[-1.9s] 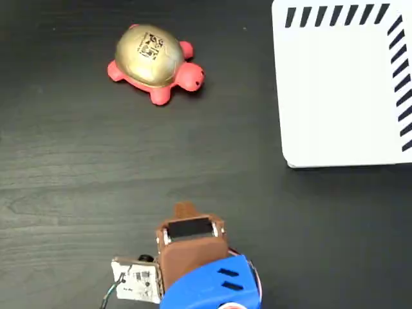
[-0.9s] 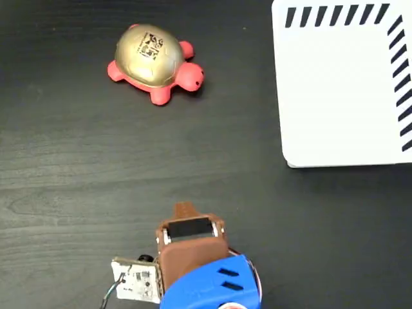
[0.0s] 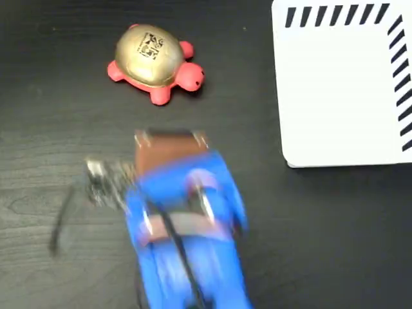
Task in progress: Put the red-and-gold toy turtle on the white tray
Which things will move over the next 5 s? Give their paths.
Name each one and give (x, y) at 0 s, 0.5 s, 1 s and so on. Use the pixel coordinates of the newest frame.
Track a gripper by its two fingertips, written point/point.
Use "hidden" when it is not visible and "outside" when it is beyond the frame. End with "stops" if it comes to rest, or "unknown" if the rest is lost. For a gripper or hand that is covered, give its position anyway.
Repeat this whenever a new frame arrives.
robot gripper: (172, 144)/(173, 150) (149, 70)/(152, 86) (138, 33)/(148, 78) (137, 29)/(149, 86) (138, 27)/(151, 92) (141, 28)/(153, 92) (144, 31)/(155, 91) (147, 36)/(156, 85) (149, 38)/(157, 88) (152, 22)/(161, 80) (234, 7)/(235, 65)

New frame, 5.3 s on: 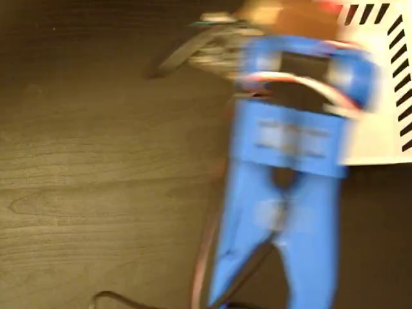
red-and-gold toy turtle: (294, 23) (331, 42) (348, 65) (352, 75) (352, 78) (355, 80) (356, 81) (347, 78) stops
robot gripper: (299, 0)/(292, 55) (338, 18)/(324, 71) (356, 40)/(339, 91) (359, 50)/(343, 100) (360, 53)/(342, 105) (361, 54)/(342, 111) (361, 49)/(341, 110) (339, 7)/(324, 64) (206, 42)/(207, 56) (183, 172)/(184, 177) (181, 201)/(182, 205)

